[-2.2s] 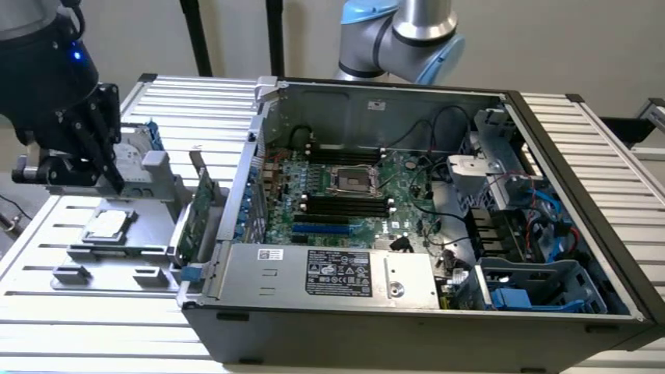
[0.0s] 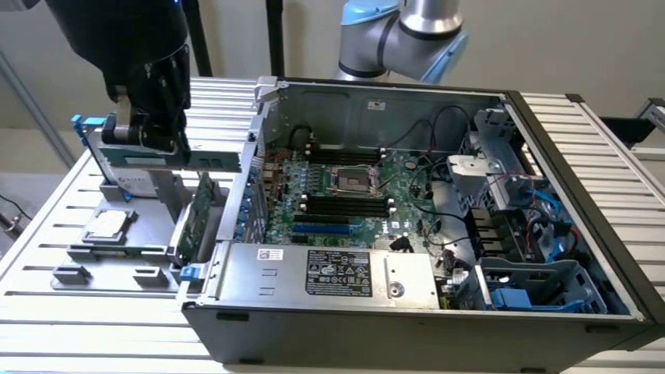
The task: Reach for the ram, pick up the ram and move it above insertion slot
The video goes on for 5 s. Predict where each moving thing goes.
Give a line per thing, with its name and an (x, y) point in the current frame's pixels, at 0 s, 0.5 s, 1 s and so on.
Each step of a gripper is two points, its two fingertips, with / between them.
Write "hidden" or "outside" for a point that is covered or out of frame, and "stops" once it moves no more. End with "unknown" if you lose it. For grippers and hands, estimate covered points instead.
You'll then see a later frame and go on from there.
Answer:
green RAM stick: (173, 159) (192, 155) (211, 151) (228, 146) (242, 140) (256, 134) (271, 128) (285, 122) (298, 116) (312, 112) (325, 108)
gripper: (193, 159)/(192, 162) (216, 158)/(215, 161) (235, 153)/(234, 156) (249, 146)/(249, 149) (263, 140)/(263, 143) (277, 134)/(276, 137) (290, 128)/(290, 131) (302, 123)/(302, 125) (314, 118)/(315, 120) (326, 113)/(327, 115) (339, 110)/(339, 111)

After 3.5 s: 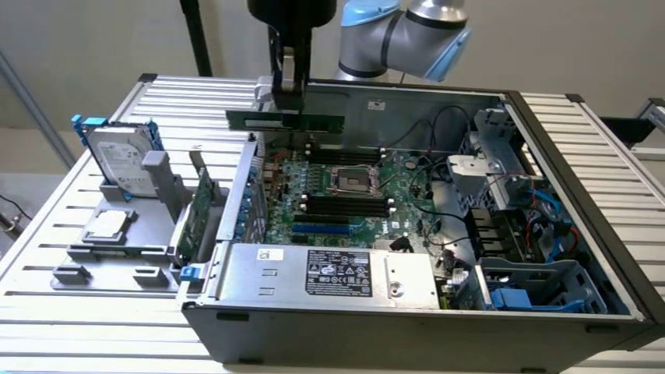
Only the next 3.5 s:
green RAM stick: (285, 122) (298, 116) (312, 112) (325, 108) (341, 108) (350, 110) stops
gripper: (302, 123)/(302, 125) (314, 118)/(315, 120) (326, 113)/(327, 115) (339, 110)/(339, 111) (356, 109)/(356, 111) (365, 112)/(366, 114) stops

